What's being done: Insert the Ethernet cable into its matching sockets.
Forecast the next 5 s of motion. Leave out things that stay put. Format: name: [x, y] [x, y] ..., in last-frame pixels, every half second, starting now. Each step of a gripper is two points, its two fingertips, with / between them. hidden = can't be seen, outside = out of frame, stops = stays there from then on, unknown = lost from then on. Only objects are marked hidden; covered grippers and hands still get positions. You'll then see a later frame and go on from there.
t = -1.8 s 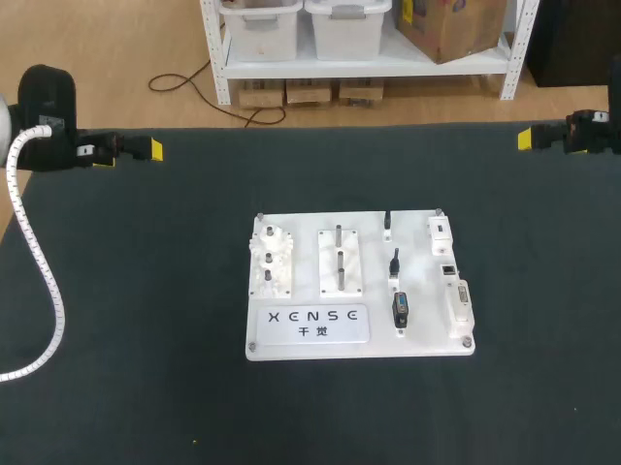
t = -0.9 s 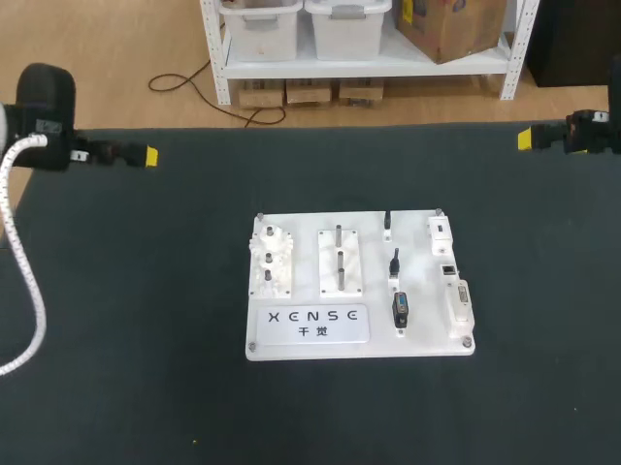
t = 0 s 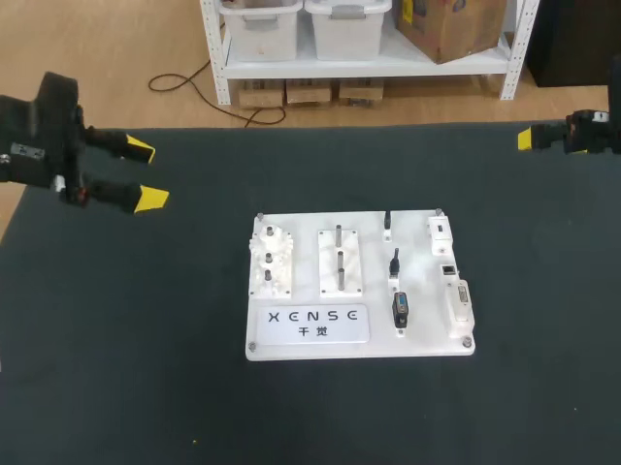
robot's left gripper: [151, 157]/[162, 197] [184, 169]/[176, 217] [263, 202]/[253, 258] [308, 213]/[302, 267] [324, 215]/[325, 269] [318, 219]/[321, 271] [321, 216]/[324, 266] stops
robot's right gripper: [522, 144]/[564, 147] [522, 144]/[564, 147] [522, 144]/[564, 147] [522, 144]/[564, 147] [522, 144]/[564, 147] [522, 144]/[564, 147] [522, 144]/[564, 147] [472, 144]/[516, 145] [415, 158]/[467, 157] [385, 208]/[446, 206] [379, 244]/[442, 239]

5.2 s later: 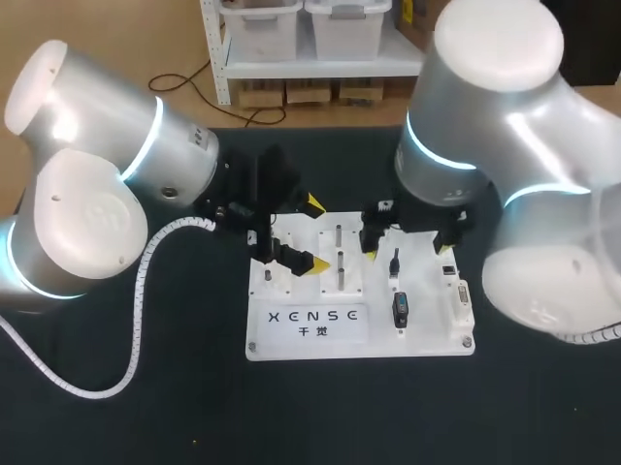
black Ethernet plug: [394, 264] [394, 264] [394, 264] [396, 264] [408, 253] [435, 249] [451, 253] [457, 256] stops
robot's right gripper: [376, 254]/[437, 248] [369, 270]/[428, 263] [378, 270]/[413, 265] [391, 269]/[400, 268] [402, 253]/[411, 252] [431, 252]/[441, 252] [445, 256]/[454, 255] [451, 260]/[461, 259] stops

